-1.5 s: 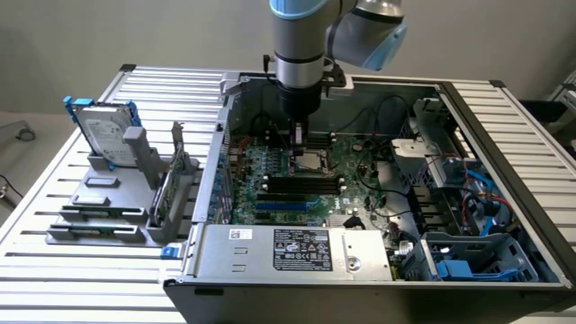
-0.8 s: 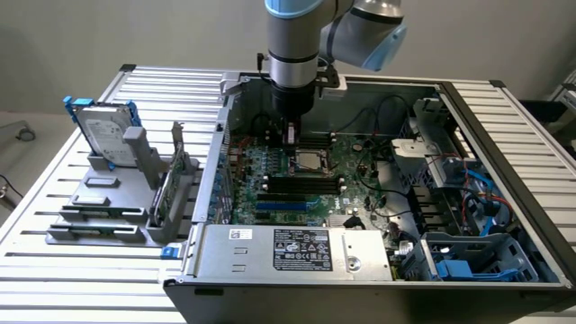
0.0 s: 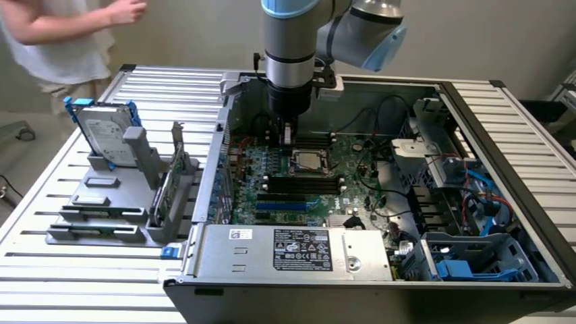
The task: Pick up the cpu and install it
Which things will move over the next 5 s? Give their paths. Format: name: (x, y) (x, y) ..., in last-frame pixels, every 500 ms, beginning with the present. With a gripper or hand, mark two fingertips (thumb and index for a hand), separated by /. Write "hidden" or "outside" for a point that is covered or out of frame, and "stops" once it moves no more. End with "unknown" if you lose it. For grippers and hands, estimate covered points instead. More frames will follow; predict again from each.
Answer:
human hand on the left: (140, 1)/(147, 5) outside outside outside (522, 4)/(532, 9) outside outside outside outside outside outside
gripper: (287, 154)/(287, 154) (287, 154)/(287, 154) (288, 154)/(288, 154) (292, 154)/(292, 154) (299, 153)/(299, 152) (307, 151)/(307, 151) (316, 149)/(316, 149) (325, 147)/(325, 147) (337, 144)/(337, 144) (346, 141)/(346, 141) (351, 140)/(351, 140)

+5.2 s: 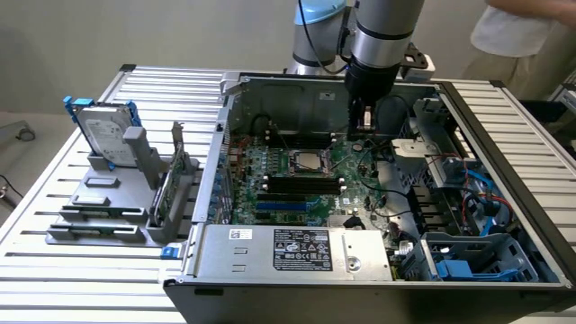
human hand on the left: outside outside outside outside (203, 42)/(208, 46) (179, 30)/(183, 35) (147, 13)/(150, 21) outside outside outside outside

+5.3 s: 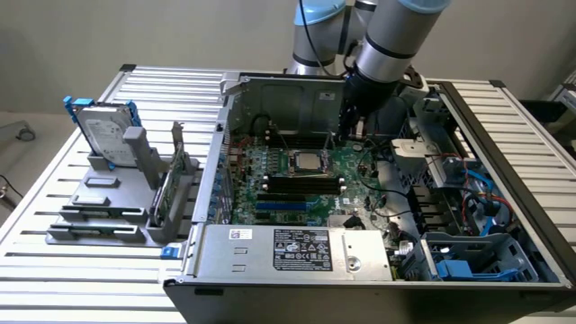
metal CPU socket load plate: (329, 150) (323, 152) (311, 158) stops
gripper: (340, 144)/(340, 144) (334, 144)/(334, 144) (330, 143)/(330, 143) (324, 143)/(324, 143) (318, 144)/(318, 143) (313, 145)/(313, 144) (308, 147)/(308, 147) (305, 150)/(305, 150) (299, 153)/(299, 152) (294, 154)/(294, 154) (293, 156)/(293, 156)

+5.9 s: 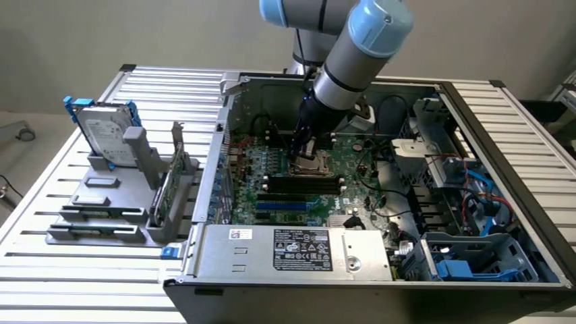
gripper: (292, 158)/(292, 158) (292, 159)/(292, 159) (291, 159)/(291, 158) (291, 156)/(291, 156) (287, 154)/(287, 154) (279, 151)/(279, 151) (271, 145)/(271, 145) (265, 140)/(266, 140) stops

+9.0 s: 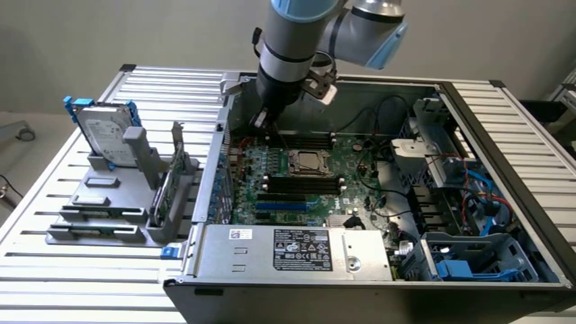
thin metal socket lever: (282, 139) (282, 138) (284, 137) (285, 137) (288, 136) (293, 137) (300, 140) stops
gripper: (268, 130)/(268, 130) (270, 130)/(270, 130) (273, 129)/(273, 129) (276, 129)/(277, 129) (280, 129)/(281, 128) (285, 128)/(286, 128) (291, 127)/(291, 127) (294, 128)/(294, 128) (294, 131)/(294, 130) (294, 134)/(295, 134) (295, 137)/(295, 137)

